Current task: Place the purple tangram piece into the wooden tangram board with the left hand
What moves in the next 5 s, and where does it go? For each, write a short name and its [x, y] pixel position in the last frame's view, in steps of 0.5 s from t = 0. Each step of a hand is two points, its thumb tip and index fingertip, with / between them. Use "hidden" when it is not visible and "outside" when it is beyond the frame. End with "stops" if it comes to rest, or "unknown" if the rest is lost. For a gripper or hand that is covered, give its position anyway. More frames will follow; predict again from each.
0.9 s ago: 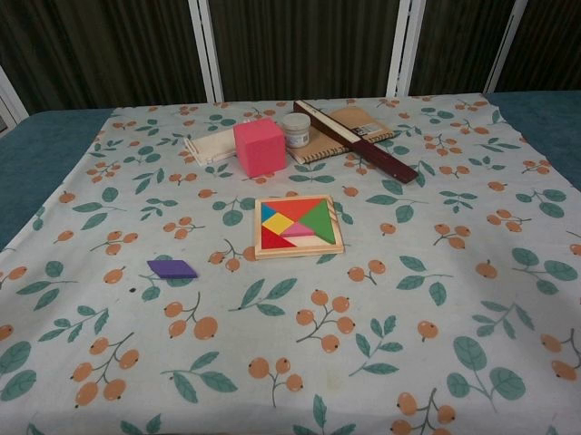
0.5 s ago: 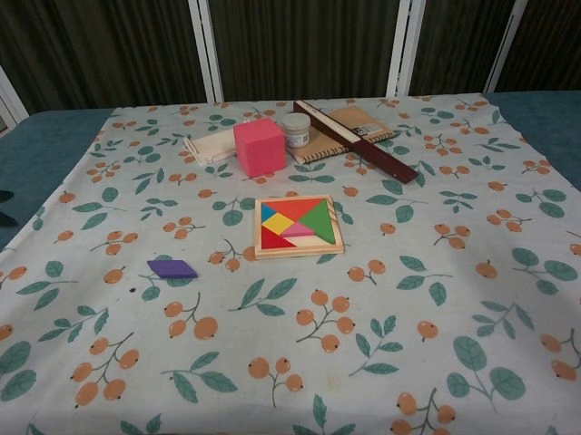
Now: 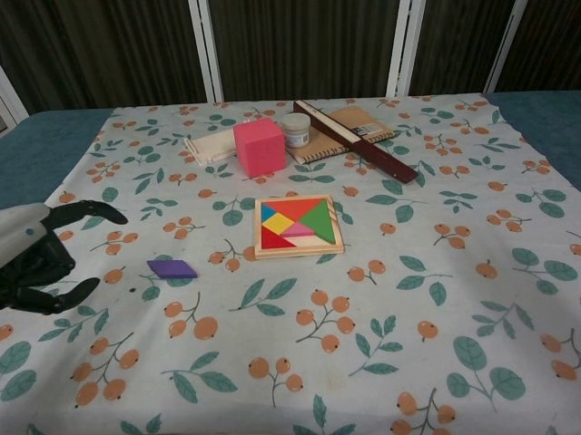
purple parallelogram tangram piece: [172, 269] [172, 269] [172, 269] [174, 268] [182, 261] [222, 234] [285, 222] [321, 223] [321, 227] [320, 237] [320, 237]
left robot hand: [98, 280]/[126, 221] [160, 280]/[176, 238] [160, 278]/[172, 252] [163, 277]/[170, 257] [173, 270]/[178, 250] [213, 243]/[217, 225] [278, 231]/[278, 213] [313, 233]/[313, 215] [314, 236]/[313, 217] [314, 237]/[316, 203] [337, 257]/[340, 216]

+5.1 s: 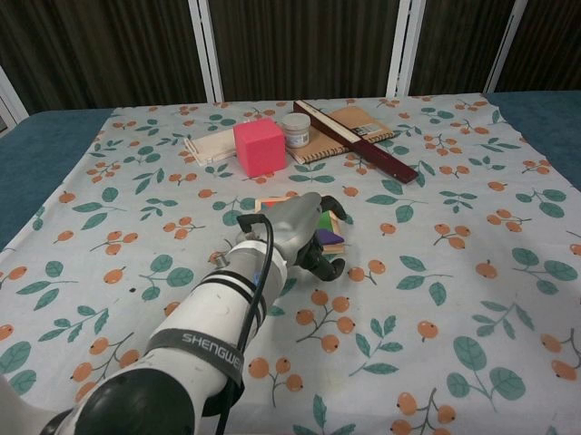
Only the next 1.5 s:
left robot hand: [341, 261]/[345, 218] [338, 265]/[342, 228] [326, 263]/[330, 235] [334, 248]/[339, 217]

